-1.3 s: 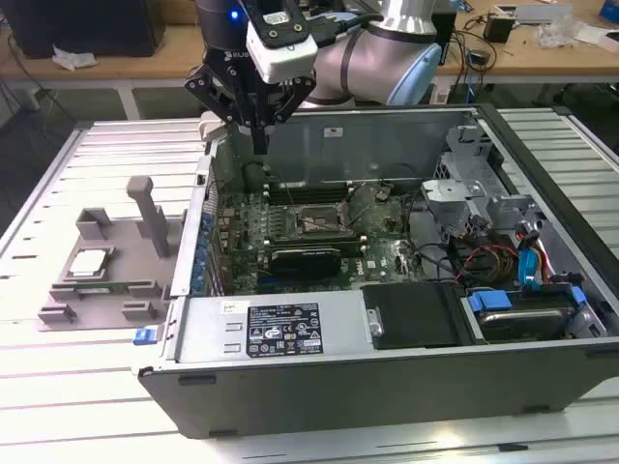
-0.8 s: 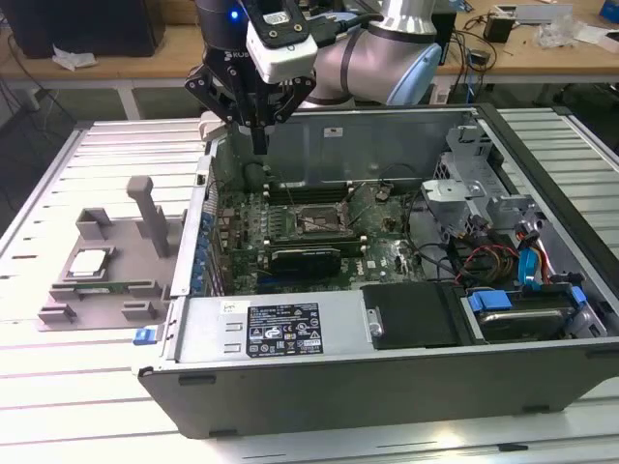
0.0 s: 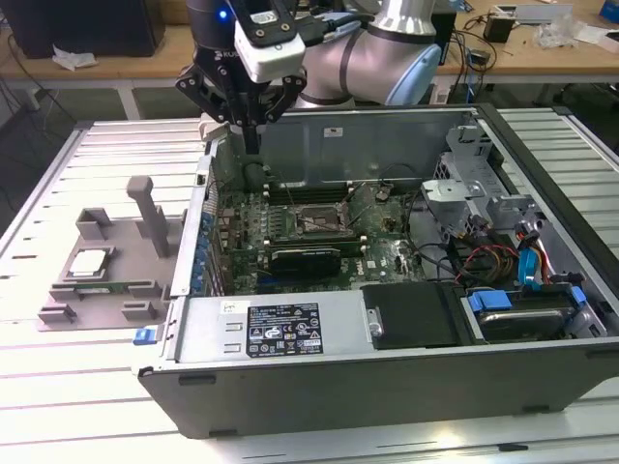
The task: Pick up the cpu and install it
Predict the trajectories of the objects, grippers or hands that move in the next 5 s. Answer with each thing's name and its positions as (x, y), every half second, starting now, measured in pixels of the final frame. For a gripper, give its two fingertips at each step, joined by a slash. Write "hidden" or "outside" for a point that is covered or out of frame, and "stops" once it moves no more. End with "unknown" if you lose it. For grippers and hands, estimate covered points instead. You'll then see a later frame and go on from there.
gripper: (256, 150)/(255, 150) (249, 148)/(249, 148) (243, 145)/(243, 145) (235, 144)/(235, 144) (222, 145)/(221, 145) (207, 148)/(207, 148) (191, 151)/(191, 151) (181, 153)/(180, 153) (169, 155)/(169, 155) (159, 158)/(159, 158) (151, 160)/(151, 160)

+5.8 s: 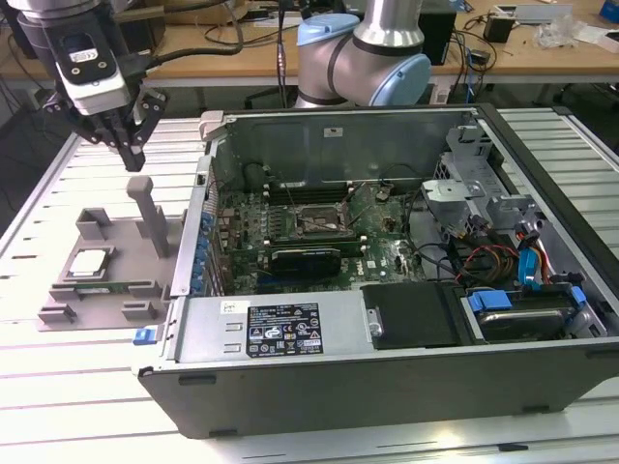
gripper: (136, 166)/(135, 166) (126, 168)/(126, 168) (117, 171)/(116, 171) (111, 176)/(110, 176) (106, 178)/(105, 178) (102, 181)/(102, 181) (98, 185)/(97, 185) (93, 188)/(92, 188) (89, 190)/(88, 190) (85, 192)/(85, 192) (83, 193)/(82, 193)

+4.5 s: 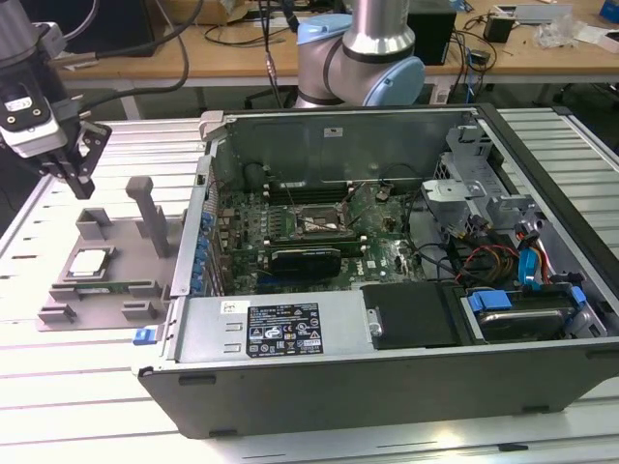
gripper: (85, 192)/(85, 192) (83, 193)/(82, 193) (82, 193)/(82, 193) (82, 193)/(82, 193) (81, 195)/(80, 195) (78, 198)/(78, 198) (76, 202)/(75, 202) (75, 207)/(74, 207) (75, 213)/(74, 213) (74, 220)/(73, 220) (71, 226)/(71, 226)

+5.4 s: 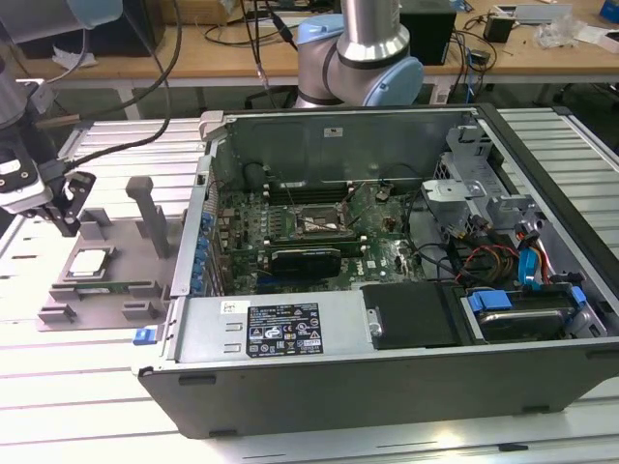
gripper: (70, 230)/(70, 230) (73, 237)/(72, 237) (75, 242)/(75, 242) (77, 247)/(76, 247) (79, 252)/(79, 252) (81, 256)/(80, 256) stops

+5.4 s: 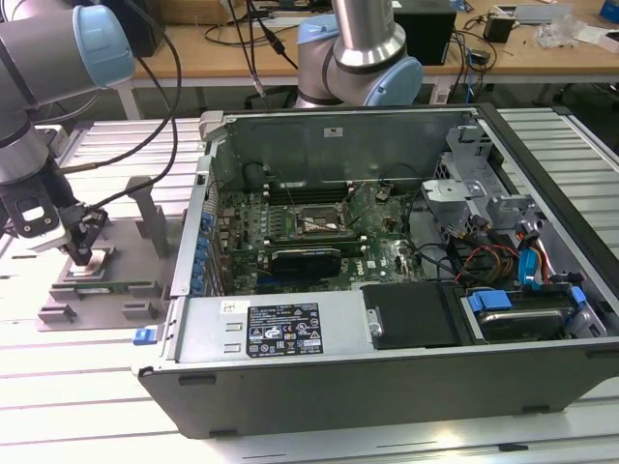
gripper: (82, 259)/(82, 259) (85, 259)/(80, 259) (92, 258)/(73, 259) (99, 257)/(64, 258) (103, 256)/(64, 258) (103, 259)/(65, 261) (105, 260)/(66, 262) stops

